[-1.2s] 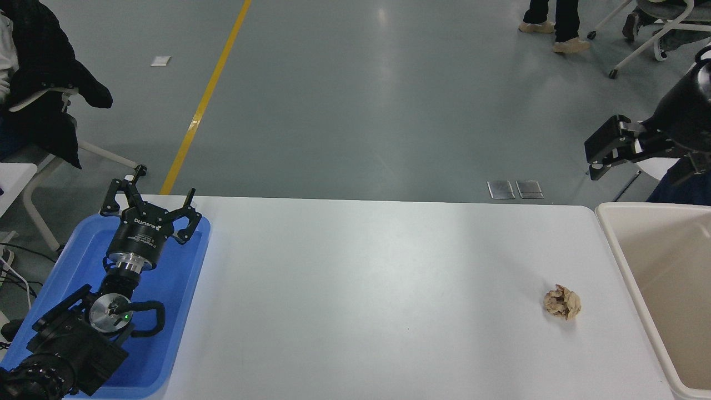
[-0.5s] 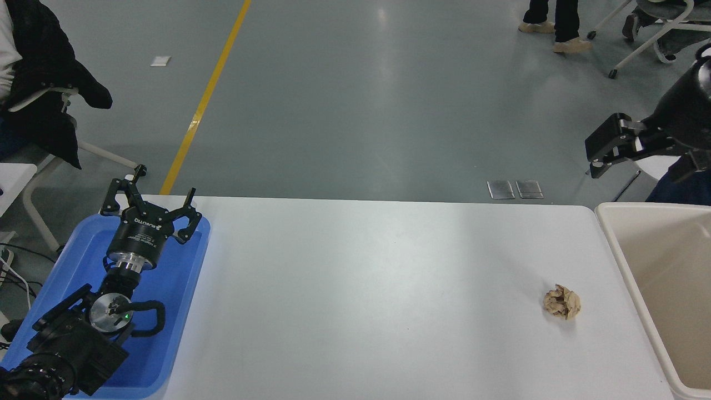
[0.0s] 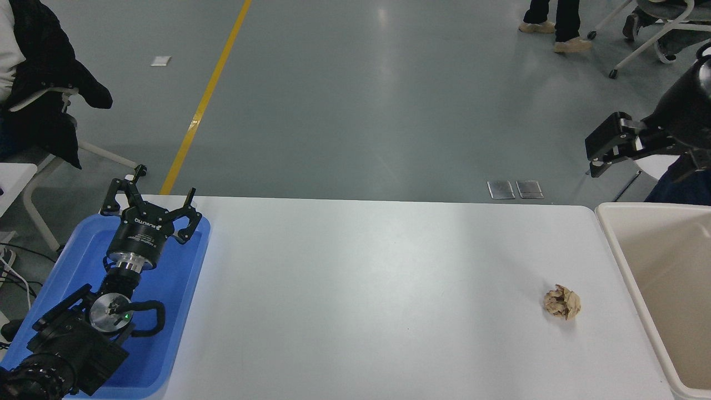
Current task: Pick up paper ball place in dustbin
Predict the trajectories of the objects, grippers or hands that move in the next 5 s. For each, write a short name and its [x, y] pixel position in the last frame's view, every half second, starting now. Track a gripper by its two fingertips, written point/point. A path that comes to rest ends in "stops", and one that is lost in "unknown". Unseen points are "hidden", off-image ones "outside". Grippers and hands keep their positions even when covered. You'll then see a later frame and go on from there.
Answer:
crumpled brown paper ball: [562, 302] [562, 302] [562, 302] [562, 302] [562, 302] [562, 302] [562, 302] [558, 301] [555, 306] [555, 315] [561, 290]
robot's right gripper: [599, 171]/[672, 175] [603, 170]/[677, 176] [610, 182]/[684, 190] [581, 227]/[641, 238] [566, 272]/[619, 279] [550, 295]/[599, 303] [547, 293]/[594, 303] [551, 300]/[565, 304] [559, 310]/[559, 310] [560, 320]/[560, 320] [564, 299]/[564, 299]

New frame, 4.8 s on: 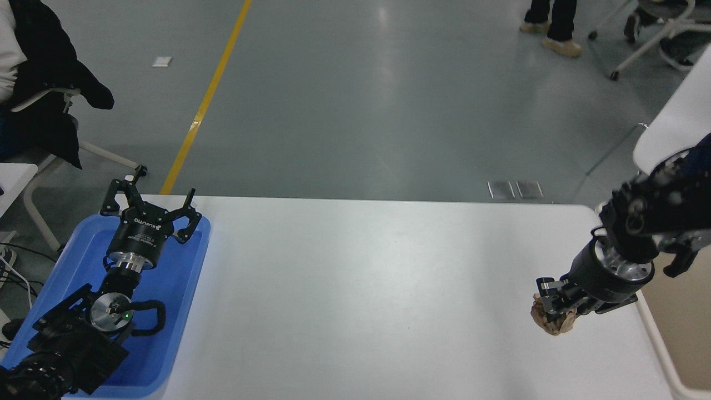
crumpled brown paper ball: [553, 313] [571, 257] [606, 207] [669, 198] hidden hidden hidden hidden hidden [661, 326] hidden
robot's right gripper: [560, 317]/[560, 317] [580, 253]/[580, 253] [608, 211]/[608, 211] outside outside outside outside outside outside outside [706, 251]/[705, 296]

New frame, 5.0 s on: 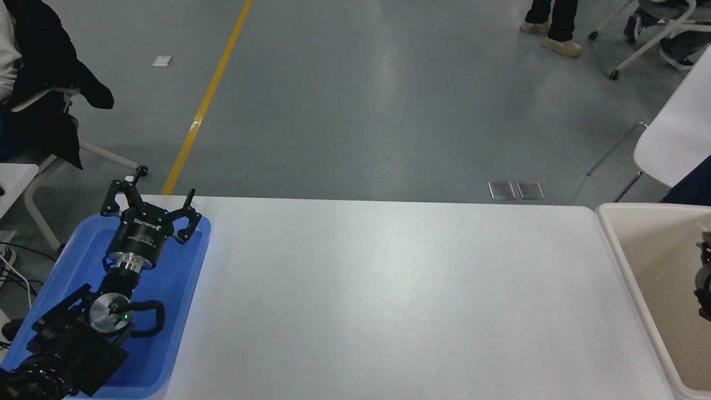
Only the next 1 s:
robot's right gripper: [704, 250]/[703, 295] [649, 178]/[623, 217] [597, 165]/[561, 196]

